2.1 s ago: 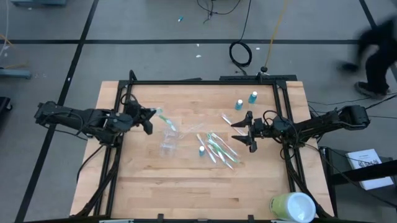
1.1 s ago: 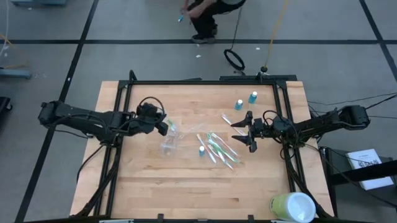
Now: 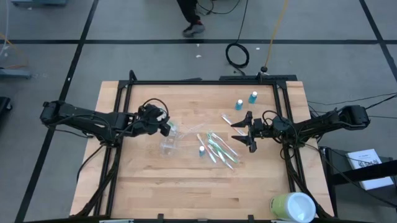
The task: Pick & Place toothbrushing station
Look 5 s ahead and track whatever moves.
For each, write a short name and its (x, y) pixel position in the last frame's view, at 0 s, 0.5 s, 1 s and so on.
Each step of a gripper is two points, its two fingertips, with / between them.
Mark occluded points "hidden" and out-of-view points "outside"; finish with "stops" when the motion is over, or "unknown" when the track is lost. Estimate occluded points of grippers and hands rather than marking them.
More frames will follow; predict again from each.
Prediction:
robot's left gripper: (163, 112)/(170, 117) (158, 103)/(166, 109) (159, 102)/(166, 107) (163, 111)/(169, 118) (162, 108)/(169, 115) (161, 106)/(168, 113) (159, 105)/(166, 111) (166, 115)/(171, 123) (168, 116)/(173, 125) (169, 119)/(174, 127) (170, 119)/(174, 128)
robot's right gripper: (231, 136)/(230, 126) (231, 136)/(230, 126) (231, 136)/(230, 126) (231, 136)/(230, 126) (231, 136)/(230, 126) (231, 136)/(230, 126) (231, 136)/(230, 126) (228, 139)/(229, 130) (220, 162)/(220, 152) (230, 170)/(231, 160) (232, 165)/(233, 156)

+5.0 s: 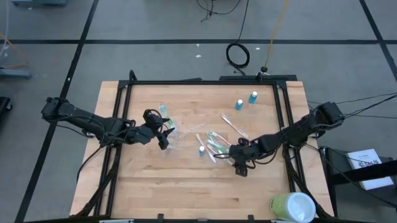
green and white toothbrush: (223, 151) (223, 150) (223, 150) (223, 149) (223, 149) (223, 149) (223, 148) (221, 144) (220, 136) (220, 130) (224, 131)
robot's right gripper: (232, 165)/(233, 156) (231, 158)/(233, 150) (232, 157)/(233, 149) (234, 155)/(236, 148) (233, 153)/(234, 149) (234, 152)/(234, 150) (234, 150)/(234, 150) (233, 149)/(233, 148) (232, 139)/(232, 138) (226, 132)/(226, 131) (229, 134)/(229, 133)

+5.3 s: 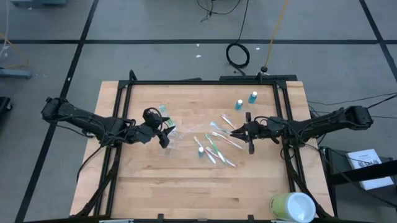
robot's left gripper: (170, 118)/(175, 126) (186, 124)/(187, 134) (197, 124)/(198, 135) (202, 124)/(203, 135) (204, 123)/(205, 134) (205, 121)/(206, 132) (215, 125)/(216, 136) stops

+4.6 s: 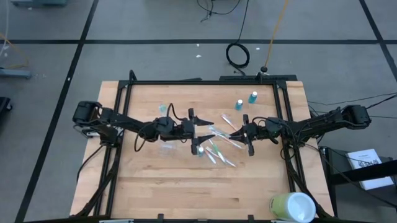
green and white toothbrush: (225, 133) (225, 133) (225, 133) (225, 133) (225, 133) (225, 133) (224, 133) (217, 132) (193, 124) (172, 116) (167, 119)
robot's left gripper: (213, 123)/(215, 134) (213, 123)/(215, 134) (214, 126)/(214, 132) (214, 126)/(214, 132) (214, 126)/(214, 132) (214, 128)/(214, 131) (214, 129)/(214, 130) (208, 127)/(209, 128) (183, 118)/(183, 118) (159, 109)/(160, 109) (156, 111)/(157, 111)

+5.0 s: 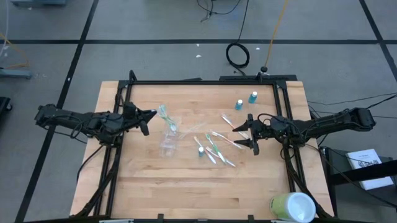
green and white toothbrush: (167, 119) (163, 120) (162, 122) (164, 126) (167, 128) stops
robot's left gripper: (156, 111)/(157, 111) (154, 111)/(154, 112) (153, 114)/(154, 114) (158, 117)/(159, 118) (163, 119)/(163, 119) (162, 118)/(164, 119) (160, 116)/(165, 120) (157, 110)/(163, 115) (160, 109)/(165, 114) (168, 119)/(170, 127) (172, 122)/(174, 129)
robot's right gripper: (234, 141)/(233, 131) (234, 141)/(233, 131) (234, 141)/(233, 131) (234, 141)/(233, 131) (234, 141)/(233, 131) (234, 141)/(233, 131) (234, 141)/(233, 131) (234, 141)/(233, 131) (234, 141)/(233, 131) (226, 153)/(225, 142) (219, 158)/(220, 148)

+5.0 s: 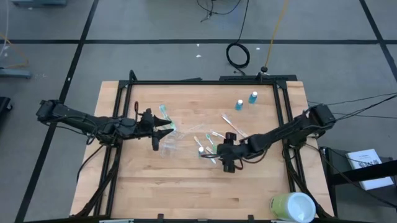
green and white toothbrush: (216, 149) (217, 149) (218, 147) (219, 145) (219, 145) (220, 144) (220, 142) (220, 142) (220, 142) (220, 134) (216, 132)
pink and white toothbrush: (221, 157) (221, 156) (223, 154) (226, 152) (227, 151) stops
robot's right gripper: (219, 158)/(220, 148) (221, 158)/(222, 148) (228, 154)/(230, 144) (221, 152)/(223, 143) (224, 149)/(227, 140) (225, 149)/(226, 143) (225, 147)/(226, 144) (225, 146)/(225, 145) (224, 144)/(224, 144) (227, 134)/(227, 134) (222, 136)/(222, 136)

